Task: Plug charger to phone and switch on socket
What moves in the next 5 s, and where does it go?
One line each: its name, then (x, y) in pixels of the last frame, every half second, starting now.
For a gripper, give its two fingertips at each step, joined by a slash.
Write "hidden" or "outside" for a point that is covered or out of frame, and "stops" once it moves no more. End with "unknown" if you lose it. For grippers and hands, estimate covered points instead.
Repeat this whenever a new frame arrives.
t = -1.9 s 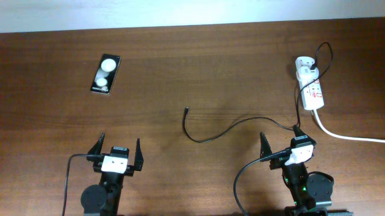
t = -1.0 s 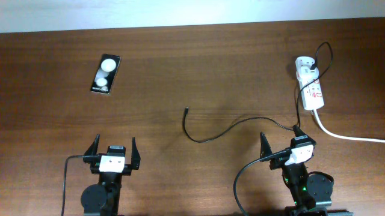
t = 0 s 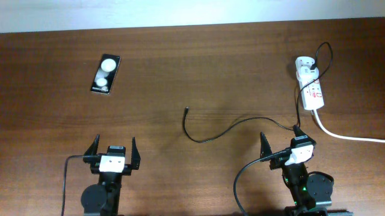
robot's left gripper: (99, 135)/(132, 138) (99, 133)/(133, 136) (89, 121)/(126, 125) (88, 88)/(125, 96) (101, 74)/(133, 82) (101, 78)/(133, 83) (90, 60)/(120, 61) (98, 70)/(124, 72) (99, 70)/(123, 73) (99, 69)/(123, 72) (100, 75)/(119, 77)

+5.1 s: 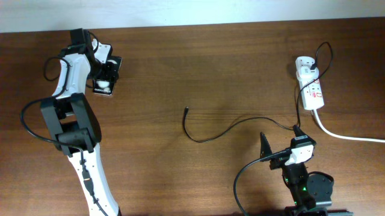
black flip phone: (108, 76) (108, 80) (125, 92) (128, 91) (133, 88) (144, 85) (139, 79) (139, 78) (136, 77) (136, 96) (150, 110)
robot's left gripper: (100, 75)/(118, 77) (102, 83)/(119, 81) (118, 93)/(136, 92) (120, 92)/(138, 92) (123, 86)/(142, 85) (136, 86)/(155, 86) (129, 80)/(150, 80) (132, 82)/(153, 80) (120, 69)/(145, 66) (126, 99)/(149, 93) (143, 118)/(163, 112)

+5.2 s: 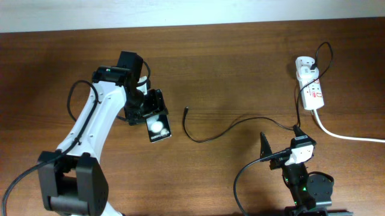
black flip phone: (155, 116) (158, 125) (164, 125) (171, 121) (177, 116) (173, 103) (173, 99) (173, 98) (162, 94) (155, 91) (153, 91)
robot's left gripper: (147, 121)/(166, 113) (152, 130)/(171, 120) (161, 132)/(177, 117) (168, 131)/(178, 111) (174, 126)/(182, 104) (170, 114)/(173, 91) (172, 110)/(173, 85) (172, 110)/(174, 85) (166, 107)/(166, 83) (154, 103)/(151, 79) (154, 103)/(151, 79)

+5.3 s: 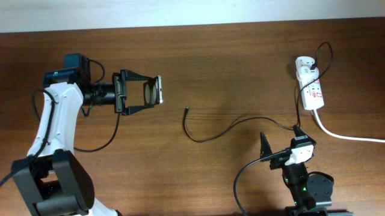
black flip phone: (153, 91) (152, 92) (152, 92) (143, 98) (136, 102) (136, 106) (137, 113) (128, 120) (131, 119) (138, 119) (148, 118)
robot's left gripper: (153, 104)/(151, 80) (153, 105)/(151, 81) (153, 105)/(151, 81) (142, 109)/(141, 86) (137, 114)/(137, 91) (136, 120)/(137, 98) (135, 126)/(138, 104) (125, 132)/(130, 111) (129, 128)/(136, 108) (134, 129)/(142, 109) (146, 129)/(154, 109)
robot's right gripper: (263, 133)/(293, 126) (263, 133)/(293, 126) (263, 133)/(293, 126) (263, 133)/(293, 126) (263, 133)/(293, 126) (263, 133)/(293, 126) (263, 133)/(293, 126) (258, 135)/(288, 126) (247, 137)/(271, 126) (229, 103)/(241, 101) (191, 110)/(207, 114)

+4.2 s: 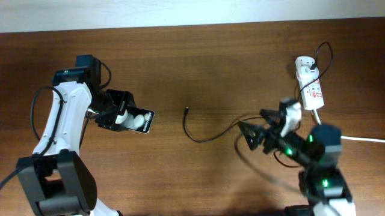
black flip phone: (132, 119) (142, 119) (152, 118) (161, 119) (173, 121) (178, 119) (182, 117) (185, 114) (212, 99) (235, 81) (213, 69)
robot's left gripper: (128, 129)/(135, 108) (140, 129)/(148, 109) (149, 128)/(156, 108) (154, 129)/(161, 109) (168, 130)/(176, 110) (168, 130)/(176, 110) (171, 123)/(175, 112) (169, 128)/(177, 111) (167, 108)/(186, 88) (179, 85)/(190, 67) (184, 69)/(188, 52)
robot's right gripper: (240, 123)/(261, 112) (216, 107)/(227, 109) (187, 107)/(203, 112) (174, 116)/(190, 120) (174, 120)/(186, 123) (178, 120)/(182, 122) (177, 121)/(177, 121) (187, 115)/(187, 115) (224, 107)/(224, 107) (232, 79)/(232, 79) (207, 59)/(207, 59)

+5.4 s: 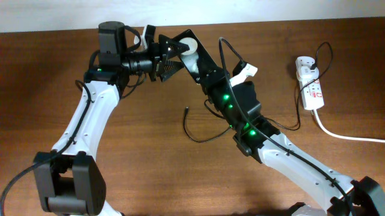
black flip phone: (196, 58) (192, 59) (188, 59) (178, 63) (164, 70) (133, 71) (105, 68) (96, 68) (93, 68) (100, 68) (110, 68)
robot's left gripper: (183, 64)/(187, 48) (183, 60)/(186, 47) (187, 58)/(188, 51) (187, 54)/(187, 52) (173, 64)/(174, 63) (131, 67)/(131, 66) (106, 65)/(106, 64) (92, 65)/(92, 65) (92, 65)/(92, 65) (111, 64)/(111, 64) (114, 64)/(114, 64)
robot's right gripper: (201, 62)/(201, 62) (194, 67)/(194, 68) (192, 64)/(192, 64) (192, 62)/(192, 63) (186, 71)/(194, 89) (201, 124)/(227, 130) (182, 115)/(198, 114) (182, 114)/(188, 115) (186, 112)/(187, 112) (191, 115)/(191, 115) (186, 121)/(190, 120)

